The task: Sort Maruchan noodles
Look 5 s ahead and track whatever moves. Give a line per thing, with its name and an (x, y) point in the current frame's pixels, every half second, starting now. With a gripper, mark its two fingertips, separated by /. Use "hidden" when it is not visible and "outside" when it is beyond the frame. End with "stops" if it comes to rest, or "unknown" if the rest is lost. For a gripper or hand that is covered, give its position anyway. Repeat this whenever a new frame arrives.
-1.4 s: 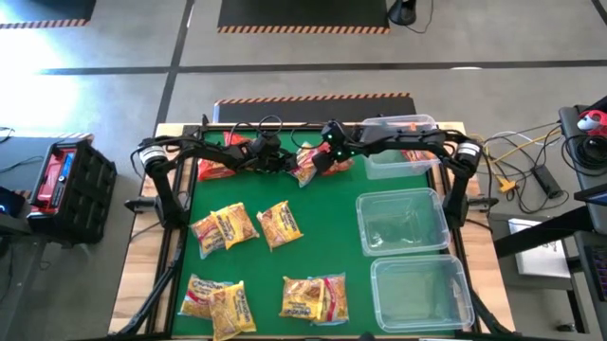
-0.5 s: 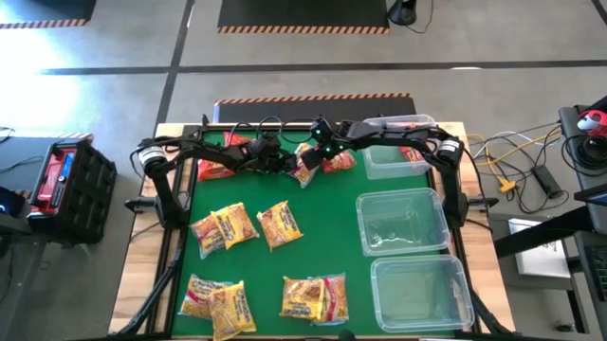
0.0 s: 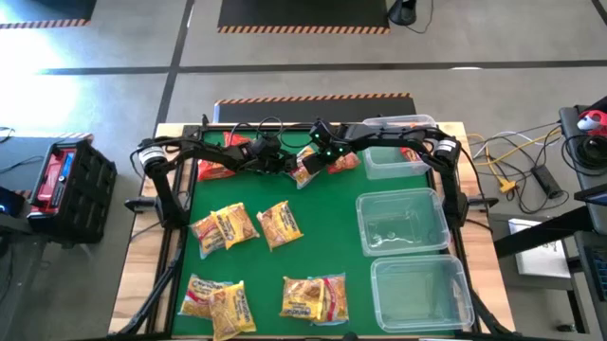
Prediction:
orange and blue noodle packet: (305, 166) (308, 160) (311, 154) (316, 150) (334, 154) (352, 172) (371, 190) (393, 204) (402, 218) (409, 221) (417, 224)
robot's left gripper: (286, 173)/(295, 172) (289, 169)/(297, 168) (293, 166)/(301, 165) (303, 150)/(309, 149) (320, 145)/(324, 146) (328, 156)/(331, 158) (335, 172)/(339, 174) stops
robot's right gripper: (314, 166)/(317, 164) (317, 164)/(317, 164) (320, 156)/(320, 156) (327, 142)/(327, 142) (348, 156)/(348, 155) (358, 175)/(358, 175) (383, 189)/(383, 189) (407, 199)/(407, 199) (411, 212)/(411, 212) (418, 219)/(418, 219) (429, 220)/(429, 220)

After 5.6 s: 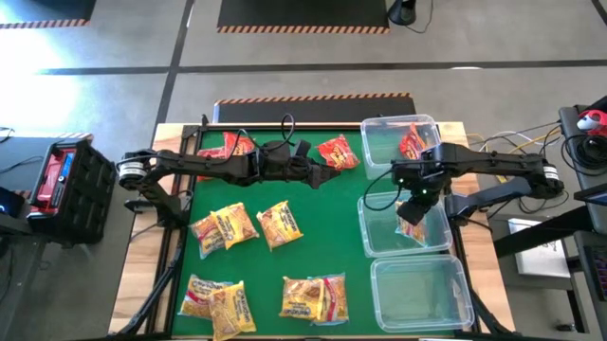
yellow noodle packet: (279, 225) (279, 225) (279, 225) (279, 225) (279, 225) (279, 225) (279, 225) (279, 225) (280, 225) (290, 212) (300, 200)
robot's left gripper: (336, 169)/(341, 173) (336, 170)/(341, 173) (335, 171)/(340, 174) (334, 171)/(339, 175) (334, 171)/(339, 175) (333, 172)/(339, 176) (318, 197)/(325, 201) (273, 228)/(283, 235) (264, 225)/(275, 230) (266, 220)/(277, 222) (285, 200)/(295, 200)
robot's right gripper: (418, 213)/(418, 213) (418, 214)/(418, 214) (423, 221)/(423, 221) (430, 225)/(430, 225) (423, 219)/(425, 218) (422, 220)/(426, 216) (375, 186)/(378, 182) (344, 180)/(345, 177) (324, 197)/(325, 194) (320, 201)/(321, 198) (319, 190)/(321, 187)

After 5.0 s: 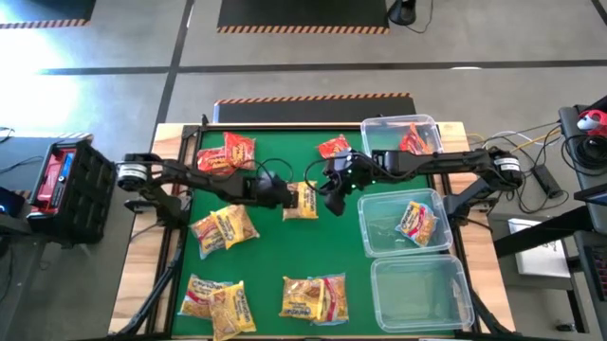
yellow noodle packet: (300, 200) (300, 200) (298, 198) (305, 196) stops
robot's left gripper: (283, 200)/(293, 201) (288, 204)/(298, 205) (276, 205)/(286, 205) (293, 198)/(302, 199) (301, 198)/(310, 199) (301, 204)/(310, 205) (299, 207)/(307, 209) stops

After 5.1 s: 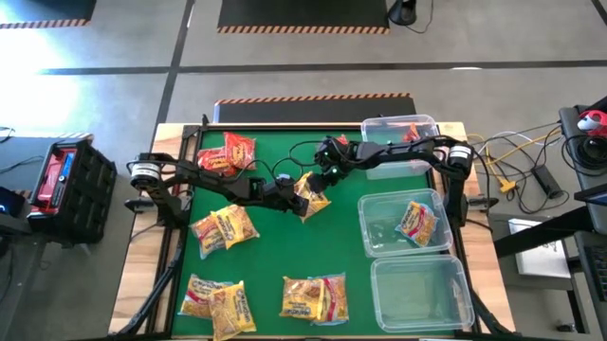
yellow noodle packet: (309, 197) (305, 201) (308, 203) (312, 207) (332, 237) (364, 281) (400, 295) (433, 287) (441, 281) (439, 282) (438, 285)
robot's left gripper: (297, 206)/(303, 207) (298, 202)/(304, 204) (294, 196)/(300, 198) (272, 190)/(279, 192) (263, 193)/(271, 195) (263, 193)/(271, 196) (263, 193)/(269, 197) stops
robot's right gripper: (310, 192)/(313, 190) (311, 195)/(314, 193) (311, 190)/(312, 190) (312, 184)/(313, 183) (339, 229)/(339, 228) (368, 273)/(369, 272) (402, 292)/(403, 292) (444, 268)/(447, 267) (439, 270)/(442, 269) (438, 274)/(440, 272) (436, 277)/(438, 275)

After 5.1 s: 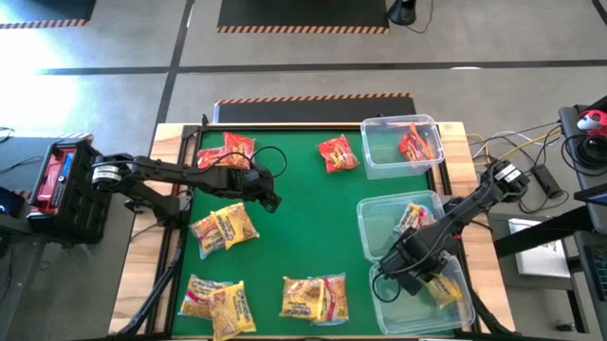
yellow noodle packet: (438, 286) (433, 292) (428, 299) (420, 300) stops
robot's left gripper: (265, 189)/(272, 194) (265, 189)/(272, 194) (266, 189)/(272, 194) (280, 199)/(286, 203) (311, 212)/(315, 215) (337, 232)/(341, 235) (358, 236)/(362, 240) (358, 212)/(363, 215) (345, 207)/(350, 211) (306, 248)/(311, 255) (294, 272)/(300, 278)
robot's right gripper: (436, 277)/(438, 275) (437, 277)/(438, 276) (436, 288)/(442, 281) (407, 260)/(412, 254) (392, 229)/(395, 222) (390, 209)/(393, 202) (394, 211)/(397, 204) (396, 210)/(399, 203) (391, 211)/(394, 204) (349, 232)/(351, 225) (328, 244)/(329, 236)

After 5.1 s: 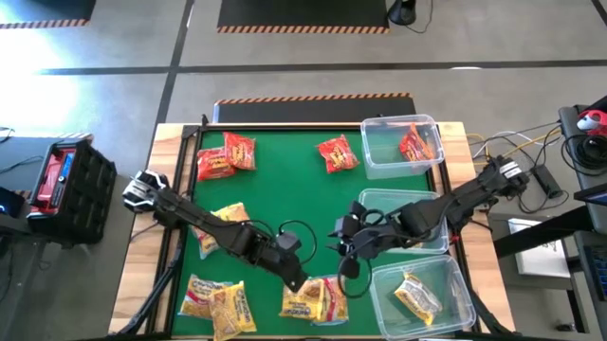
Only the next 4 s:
red noodle packet: (338, 153) (338, 153) (338, 153) (338, 153) (330, 159) (316, 170) (301, 182) (295, 188) (293, 191)
robot's left gripper: (294, 265)/(301, 272) (304, 217)/(311, 223) (330, 166)/(338, 169) (337, 157)/(345, 158) (324, 165)/(331, 169) (298, 183)/(304, 189) (286, 196)/(293, 201) (287, 189)/(294, 191) (283, 194)/(290, 196)
robot's right gripper: (326, 242)/(328, 235) (336, 197)/(341, 191) (360, 172)/(364, 165) (366, 155)/(371, 149) (371, 145)/(376, 139) (368, 142)/(373, 136) (349, 139)/(355, 134) (313, 162)/(318, 157) (303, 171)/(310, 167)

